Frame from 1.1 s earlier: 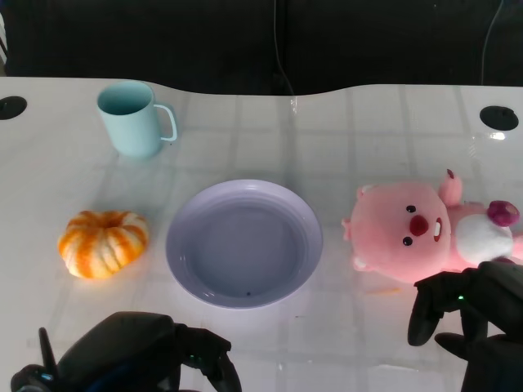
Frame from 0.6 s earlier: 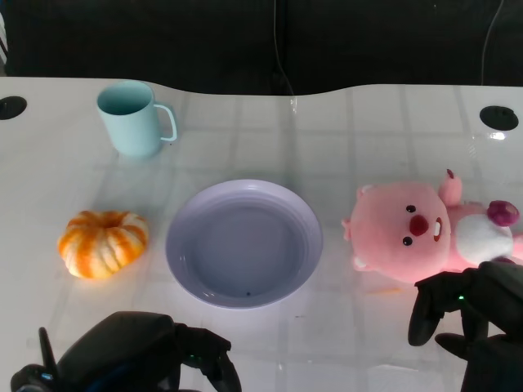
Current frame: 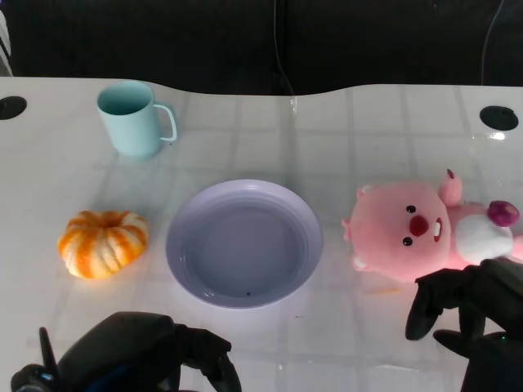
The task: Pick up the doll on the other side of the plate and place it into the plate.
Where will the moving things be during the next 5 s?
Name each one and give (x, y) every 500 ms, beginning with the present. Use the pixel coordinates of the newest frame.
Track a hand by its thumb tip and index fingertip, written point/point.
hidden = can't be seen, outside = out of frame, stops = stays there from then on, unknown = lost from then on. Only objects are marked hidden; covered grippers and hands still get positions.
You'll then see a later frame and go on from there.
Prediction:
pink plush doll: (431, 234) (431, 234) (431, 234) (432, 230) (431, 223) (426, 217) (416, 224) (405, 229) (371, 205) (338, 182) (297, 194)
right robot hand: (434, 334)/(412, 337) (440, 301)/(412, 242) (446, 284)/(437, 199) (445, 271)/(443, 192) (442, 256)/(439, 193) (440, 244)/(433, 192) (434, 246)/(424, 196) (422, 250)/(412, 198) (389, 225)/(378, 169) (356, 199)/(343, 140) (318, 204)/(296, 148)

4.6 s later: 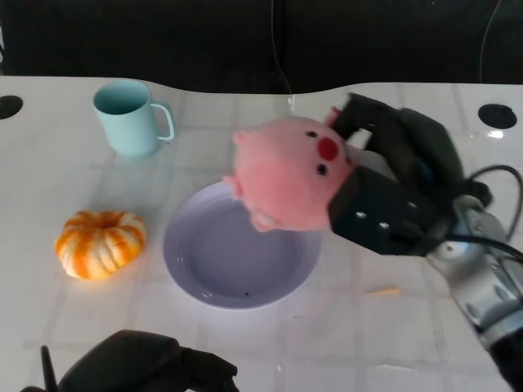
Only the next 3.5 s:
pink plush doll: (331, 177) (289, 198) (247, 218) (249, 227) stops
right robot hand: (350, 194)/(336, 135) (310, 207)/(286, 152) (270, 220)/(236, 169) (261, 231)/(235, 168) (314, 251)/(288, 197) (381, 276)/(355, 245) (437, 309)/(421, 321) (440, 331)/(426, 341)

